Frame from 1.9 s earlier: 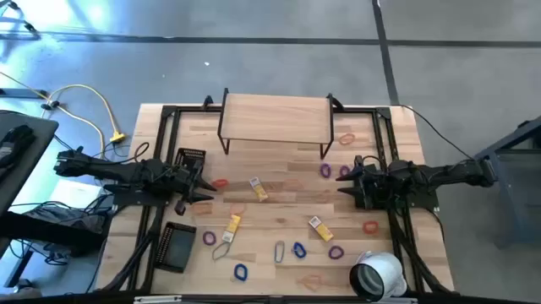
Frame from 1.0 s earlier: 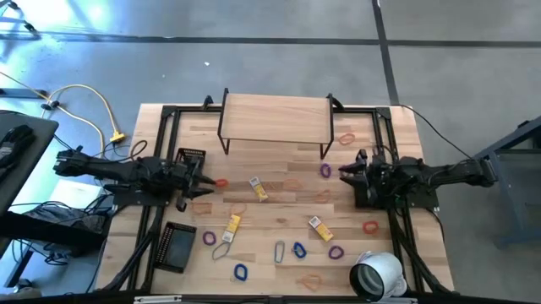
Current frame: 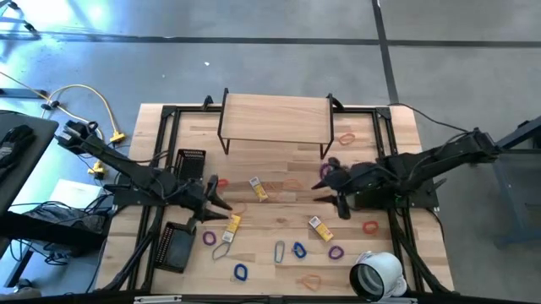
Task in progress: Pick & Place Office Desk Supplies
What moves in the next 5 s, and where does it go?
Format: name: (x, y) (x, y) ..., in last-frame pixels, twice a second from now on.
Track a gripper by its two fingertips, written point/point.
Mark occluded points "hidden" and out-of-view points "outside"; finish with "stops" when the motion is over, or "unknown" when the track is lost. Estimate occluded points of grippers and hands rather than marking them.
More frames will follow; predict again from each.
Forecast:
robot's left gripper: (233, 211)/(230, 218) (234, 222)/(230, 230) stops
robot's right gripper: (312, 200)/(310, 190) (315, 196)/(316, 188) (321, 199)/(322, 191) (322, 198)/(322, 190) (321, 194)/(321, 186) (320, 195)/(320, 188) (321, 196)/(321, 189) (321, 191)/(321, 191) (341, 182)/(341, 182) (375, 179)/(375, 179) (370, 185)/(370, 185)

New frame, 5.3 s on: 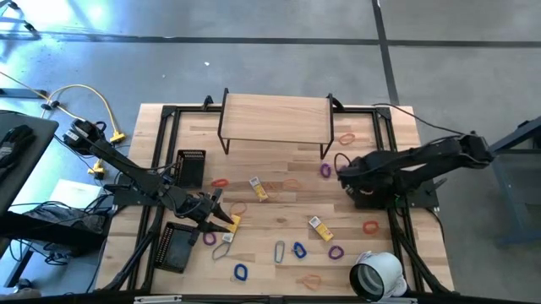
purple hair tie: (325, 171) (325, 171) (325, 171) hidden hidden hidden hidden hidden (280, 239) (277, 237) (273, 236)
robot's left gripper: (234, 225)/(231, 232) (234, 225)/(231, 232) (234, 225)/(231, 232) (234, 225)/(231, 232) (234, 225)/(231, 232) (234, 225)/(231, 232) (234, 225)/(231, 232) (235, 224)/(231, 232) (243, 224)/(240, 231) (255, 223)/(253, 230) (267, 225)/(263, 240)
robot's right gripper: (370, 183)/(370, 183) (366, 185)/(371, 180) (347, 181)/(352, 174) (318, 176)/(323, 170) (321, 174)/(327, 169) (322, 176)/(327, 171) (325, 176)/(326, 175) (328, 182)/(328, 182) (287, 238)/(287, 238) (282, 242)/(282, 241) (278, 243)/(278, 243)

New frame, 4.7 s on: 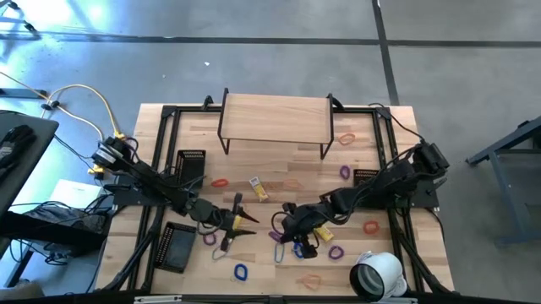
purple hair tie: (276, 236) (271, 236) (268, 230) (268, 230) (267, 230) (258, 220) (221, 193) hidden hidden hidden hidden
robot's left gripper: (260, 224)/(257, 234) (268, 226)/(264, 240) (270, 224)/(266, 239) (269, 226)/(267, 236) (267, 233)/(267, 234) (256, 220)/(256, 221) (219, 192)/(220, 192) (192, 167)/(192, 167) (187, 167)/(189, 168) (186, 169)/(188, 171) (183, 169)/(185, 171)
robot's right gripper: (280, 243)/(280, 242) (276, 242)/(276, 242) (273, 235)/(273, 235) (273, 235)/(273, 235) (272, 231)/(271, 226) (280, 249)/(275, 233) stops

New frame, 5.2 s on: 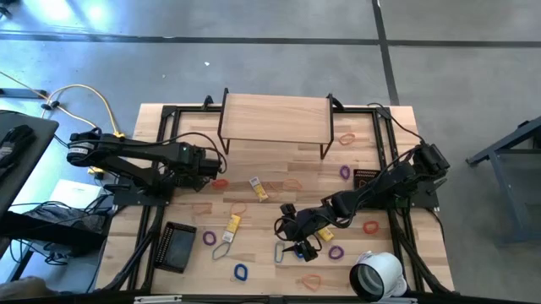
robot's left gripper: (181, 167)/(187, 172) (193, 173)/(200, 181) (203, 201)/(211, 207) (200, 206)/(208, 212) (202, 205)/(210, 211) (203, 205)/(210, 210) (204, 205)/(210, 210) (208, 205)/(208, 205) (227, 208)/(227, 208) (269, 228)/(269, 228) (270, 229)/(270, 229)
robot's right gripper: (282, 251)/(275, 236) (282, 250)/(275, 235) (283, 252)/(276, 237) (283, 252)/(276, 237) (283, 252)/(277, 237) (283, 252)/(276, 237) (283, 252)/(276, 237) (283, 252)/(276, 237) (282, 252)/(275, 237) (276, 245)/(271, 229) (273, 232)/(271, 216)

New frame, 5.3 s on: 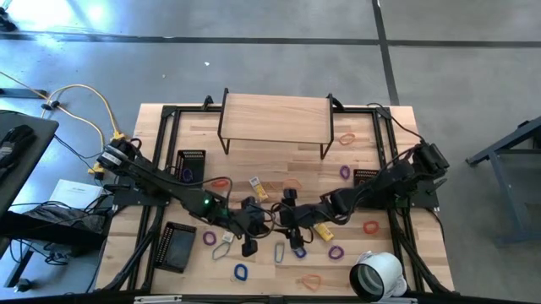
robot's left gripper: (270, 231)/(270, 231) (273, 231)/(273, 231) (273, 232)/(273, 232) (273, 230)/(273, 231) (274, 231)/(274, 240) (271, 236)/(270, 245) (269, 239)/(268, 248) stops
robot's right gripper: (272, 229)/(270, 213) (269, 236)/(266, 221) (267, 229)/(267, 228) (268, 230)/(268, 230) (276, 226)/(276, 226) (316, 196)/(316, 196) (359, 180)/(359, 180) (372, 176)/(372, 176) (372, 181)/(372, 181) (365, 180)/(373, 177) (345, 176)/(351, 171)

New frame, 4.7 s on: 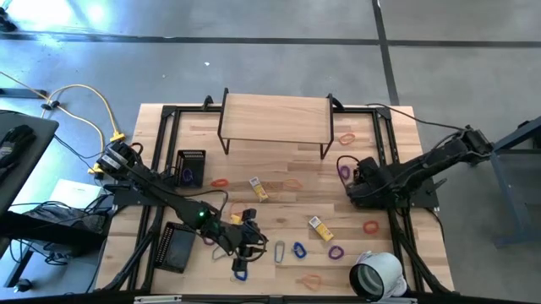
robot's right gripper: (363, 178)/(372, 174) (321, 193)/(325, 186) (308, 221)/(310, 214) (303, 229)/(305, 222) (294, 230)/(296, 216) (311, 221)/(321, 205) (315, 234)/(323, 217) (317, 229)/(325, 214) (316, 234)/(321, 219) (318, 230)/(322, 220) (311, 234)/(313, 228)

